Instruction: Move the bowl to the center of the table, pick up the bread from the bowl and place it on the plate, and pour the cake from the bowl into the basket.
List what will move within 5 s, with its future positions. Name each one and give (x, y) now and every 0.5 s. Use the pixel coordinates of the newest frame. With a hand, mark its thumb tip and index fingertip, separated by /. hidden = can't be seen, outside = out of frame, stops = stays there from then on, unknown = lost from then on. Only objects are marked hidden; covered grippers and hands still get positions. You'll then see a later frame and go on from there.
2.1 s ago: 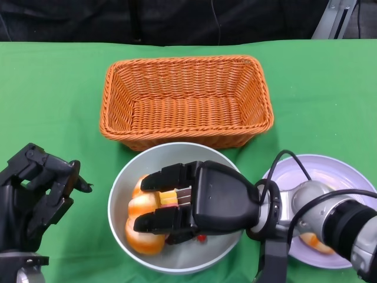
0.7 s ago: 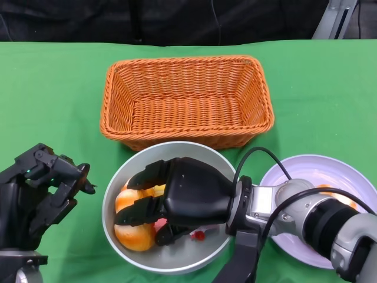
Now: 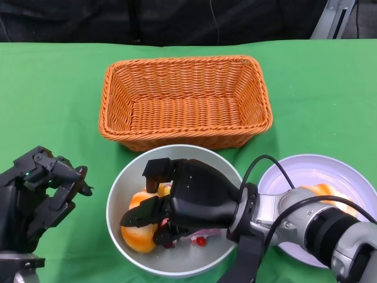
orange striped ring bread: (143, 217) (151, 215) (159, 208) (162, 203) (165, 198) (173, 190) (188, 185) (211, 176) (239, 168) (261, 170) (282, 172)
left robot hand: (84, 169)/(81, 177) (80, 167)/(80, 177) (76, 166)/(79, 176) (77, 167)/(81, 176) (78, 169)/(82, 178) stops
right robot hand: (154, 240)/(121, 223) (162, 234)/(133, 219) (172, 223)/(151, 207) (176, 219)/(162, 201) (181, 212)/(165, 194) (190, 204)/(175, 186) (203, 196)/(191, 177) (228, 181)/(220, 160) (263, 168)/(258, 146) (288, 169)/(285, 147) (313, 169)/(313, 149)

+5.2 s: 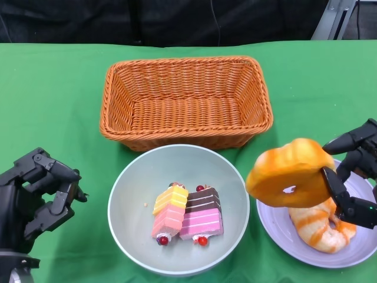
orange striped ring bread: (290, 173) (302, 179) (312, 188) (311, 193) (308, 196) (305, 199) (273, 223) stops
left robot hand: (76, 172)/(80, 178) (76, 174)/(79, 181) (75, 175)/(78, 182) (74, 176)/(77, 182) (75, 177)/(76, 183) (75, 178)/(75, 184) (78, 180)/(75, 185) (78, 181)/(76, 186) (84, 186)/(83, 181) (92, 193)/(93, 173) (92, 194)/(94, 177)
right robot hand: (323, 169)/(323, 149) (333, 173)/(336, 156) (339, 178)/(343, 163) (340, 180)/(341, 166) (339, 181)/(337, 169) (338, 183)/(332, 171) (338, 183)/(329, 170) (336, 183)/(330, 163) (344, 166)/(341, 138) (355, 148)/(351, 122) (349, 167)/(342, 154)

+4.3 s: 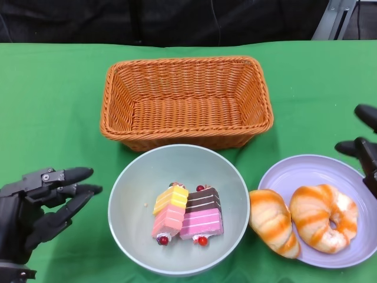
left robot hand: (92, 193)/(92, 172) (92, 193)/(93, 175) (92, 194)/(94, 179) (97, 213)/(106, 186) (102, 232)/(117, 194) (105, 245)/(127, 202) (105, 249)/(133, 210) (103, 254)/(139, 224) (108, 255)/(145, 229) (114, 256)/(152, 231) (121, 256)/(159, 232)
right robot hand: (358, 140)/(355, 110) (351, 159)/(346, 141) (345, 179)/(336, 173) (345, 179)/(336, 173) (345, 178)/(336, 172) (345, 176)/(336, 170) (342, 174)/(334, 168) (338, 174)/(330, 168) (336, 175)/(328, 170) (335, 176)/(327, 171) (334, 178)/(325, 172)

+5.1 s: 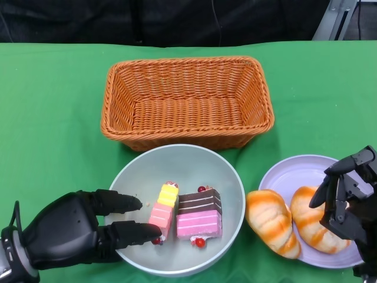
pale gray bowl: (175, 210) (178, 207) (181, 203) (182, 203) (182, 200) (178, 192) (177, 180) (176, 167) (177, 151) (184, 135) (193, 125)
yellow and pink cake slice: (163, 212) (166, 210) (169, 207) (169, 207) (168, 207) (167, 201) (167, 190) (166, 179) (168, 164) (173, 148) (178, 138)
brown and pink cake slice: (200, 215) (202, 210) (204, 204) (204, 203) (203, 203) (204, 194) (203, 182) (202, 169) (201, 154) (206, 139) (212, 131)
left robot hand: (122, 256)/(161, 233) (130, 256)/(164, 238) (137, 256)/(166, 243) (140, 258)/(158, 254) (140, 255)/(153, 250) (141, 251)/(150, 243) (141, 241)/(148, 231) (142, 231)/(147, 217) (145, 216)/(148, 200) (151, 201)/(154, 183) (159, 187)/(162, 164)
right robot hand: (333, 178)/(325, 172) (332, 178)/(324, 172) (330, 179)/(322, 172) (329, 179)/(322, 173) (329, 179)/(321, 173) (328, 181)/(321, 175) (327, 181)/(319, 175) (326, 181)/(318, 174) (324, 180)/(316, 174) (319, 181)/(310, 175) (315, 183)/(306, 177)

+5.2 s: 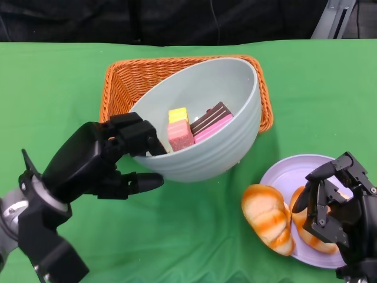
pale gray bowl: (196, 121) (198, 114) (203, 103) (213, 90) (218, 85) (219, 75) (214, 59) (206, 49) (200, 51) (195, 55) (190, 59)
yellow and pink cake slice: (181, 134) (183, 127) (187, 117) (198, 106) (202, 102) (202, 95) hidden hidden hidden hidden (173, 112)
brown and pink cake slice: (213, 129) (214, 123) (219, 112) (230, 101) (232, 97) hidden hidden hidden hidden hidden (153, 110)
left robot hand: (163, 180)/(166, 154) (168, 169)/(170, 140) (173, 159)/(175, 130) (185, 144)/(187, 113) (191, 136)/(192, 104) (196, 124)/(194, 87) (200, 101)/(187, 62) (196, 80)/(177, 41) (190, 62)/(165, 31) (182, 59)/(157, 34) (173, 56)/(149, 38)
right robot hand: (314, 184)/(306, 178) (310, 187)/(303, 181) (306, 188)/(298, 182) (304, 188)/(296, 182) (300, 188)/(291, 182) (297, 189)/(289, 183) stops

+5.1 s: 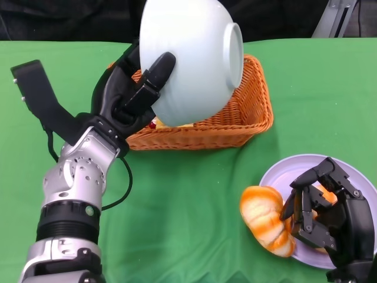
pale gray bowl: (188, 60) (183, 61) (182, 60) (181, 59) (178, 55) (178, 40) (183, 31) (185, 39) (169, 54) (148, 81) (146, 122)
left robot hand: (171, 55)/(147, 38) (167, 54)/(144, 39) (160, 49)/(139, 44) (153, 45)/(135, 48) (149, 43)/(131, 45) (154, 41)/(133, 30) (168, 61)/(146, 29) (167, 96)/(155, 58) (152, 121)/(149, 94) (139, 155)/(144, 137) (130, 193)/(136, 182)

